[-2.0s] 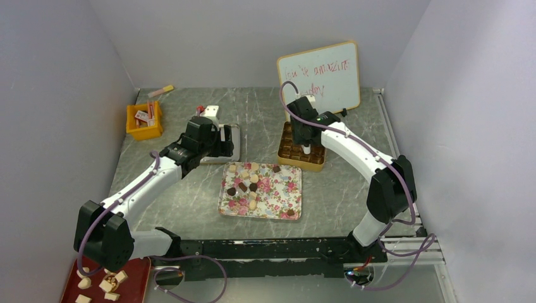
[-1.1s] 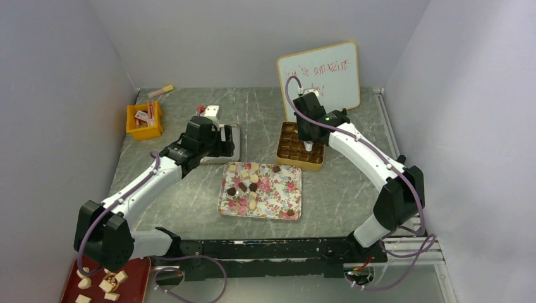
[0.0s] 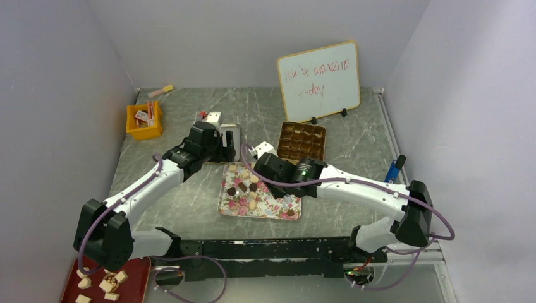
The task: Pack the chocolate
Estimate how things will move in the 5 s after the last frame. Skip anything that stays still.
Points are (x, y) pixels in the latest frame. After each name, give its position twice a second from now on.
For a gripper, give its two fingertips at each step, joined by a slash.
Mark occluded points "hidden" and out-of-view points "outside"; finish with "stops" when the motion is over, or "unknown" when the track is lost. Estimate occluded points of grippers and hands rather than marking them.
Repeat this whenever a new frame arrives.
metal tongs: (272, 190) (270, 191) (268, 191) (267, 192) (265, 192) (265, 192) (272, 183) (285, 160) (295, 148) (294, 144) (294, 143)
robot's right gripper: (273, 189)/(278, 185) (270, 191)/(276, 186) (267, 193)/(274, 187) (264, 193)/(271, 187) (262, 194)/(270, 187) (263, 193)/(269, 187) (264, 186)/(270, 181) (282, 157)/(290, 154) (295, 141)/(302, 139) (291, 138)/(298, 136) (293, 137)/(300, 135)

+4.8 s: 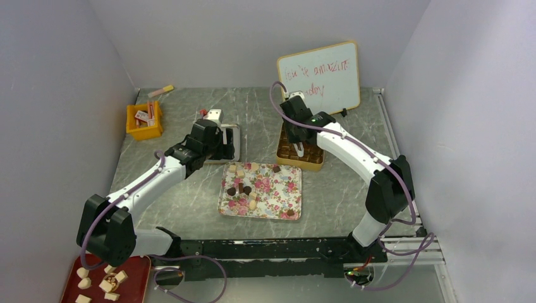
metal tongs: (294, 143) (295, 143) (296, 142) (296, 142) (296, 141) (296, 141) (296, 140) (297, 140) (300, 137) (283, 152) (273, 173)
robot's left gripper: (214, 149)/(234, 150) (214, 150)/(234, 150) (215, 150)/(234, 151) (215, 150)/(234, 151) (215, 150)/(234, 151) (215, 150)/(234, 151) (215, 150)/(234, 151) (215, 150)/(234, 151) (215, 151)/(234, 151) (216, 152)/(235, 153) (217, 160)/(236, 162)
robot's right gripper: (293, 137)/(300, 135) (293, 137)/(300, 135) (294, 136)/(301, 135) (294, 136)/(302, 135) (294, 138)/(302, 136) (294, 138)/(303, 136) (294, 137)/(302, 136) (295, 136)/(300, 135) (296, 134)/(301, 133) (283, 144)/(289, 142) (279, 185)/(283, 182)

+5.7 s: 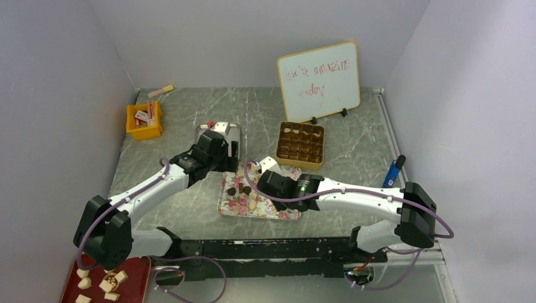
metal tongs: (276, 199) (277, 204) (277, 207) (277, 207) (273, 209) (269, 209) (268, 209) (267, 207) (273, 198) (290, 184) (310, 169)
robot's right gripper: (276, 200)/(281, 197) (278, 206)/(283, 202) (278, 211)/(284, 206) (278, 215)/(284, 210) (276, 223)/(282, 217) (274, 221)/(281, 215) (271, 220)/(276, 214) (269, 216)/(274, 212) (273, 202)/(280, 198) (309, 165)/(317, 164) (322, 154)/(329, 154)

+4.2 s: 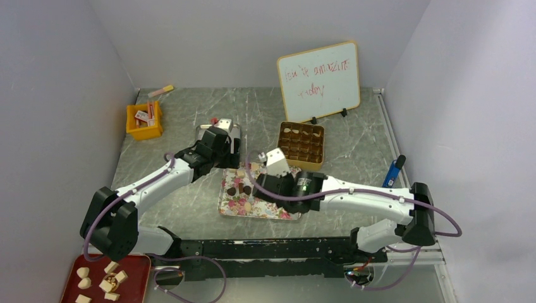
metal tongs: (276, 194) (296, 180) (316, 165) (321, 161) (323, 160) (323, 157) (312, 161) (290, 175) (276, 191) (271, 202) (271, 206)
robot's right gripper: (280, 193)/(287, 190) (316, 161)/(324, 161) (320, 154)/(327, 154) (321, 154)/(327, 154) (321, 154)/(328, 153) (321, 153)/(329, 153) (319, 152)/(325, 152) (287, 177)/(293, 174) (276, 198)/(281, 194) (273, 210)/(281, 203) (272, 211)/(279, 204)

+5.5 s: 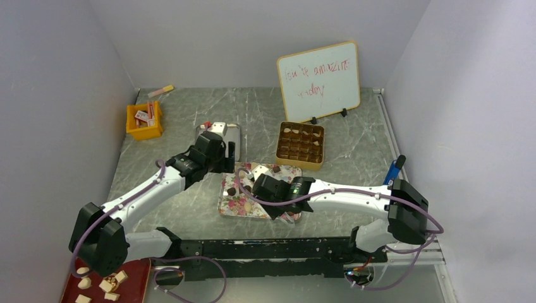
metal tongs: (270, 207) (269, 206) (269, 204) (273, 197) (278, 190) (282, 195) (285, 200) (303, 193) (322, 184) (340, 176) (338, 175)
dark heart-shaped chocolate: (247, 190) (248, 188) (250, 187) hidden (265, 193) stops
robot's right gripper: (270, 211)/(278, 204) (269, 210)/(275, 205) (269, 205)/(275, 200) (273, 197)/(280, 193) (277, 188)/(283, 185) (281, 194)/(287, 190) (286, 202)/(291, 199) (301, 187)/(308, 185) (333, 171)/(340, 172) (347, 163)/(353, 164) (335, 161)/(340, 162)

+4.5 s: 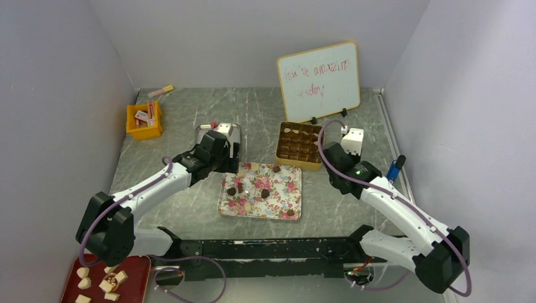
metal tongs: (340, 176) (338, 175) (336, 174) (336, 174) (336, 174) (337, 174) (337, 174) (336, 168) (314, 183) (293, 201) (291, 207)
robot's right gripper: (346, 164)/(353, 165) (336, 159)/(341, 160) (335, 170)/(340, 170) (335, 168)/(340, 169) (334, 169)/(344, 171) (333, 170)/(343, 172) (336, 172)/(341, 173) (335, 162)/(340, 163) (302, 182)/(308, 180) (294, 208)/(299, 205) (292, 215)/(297, 211)

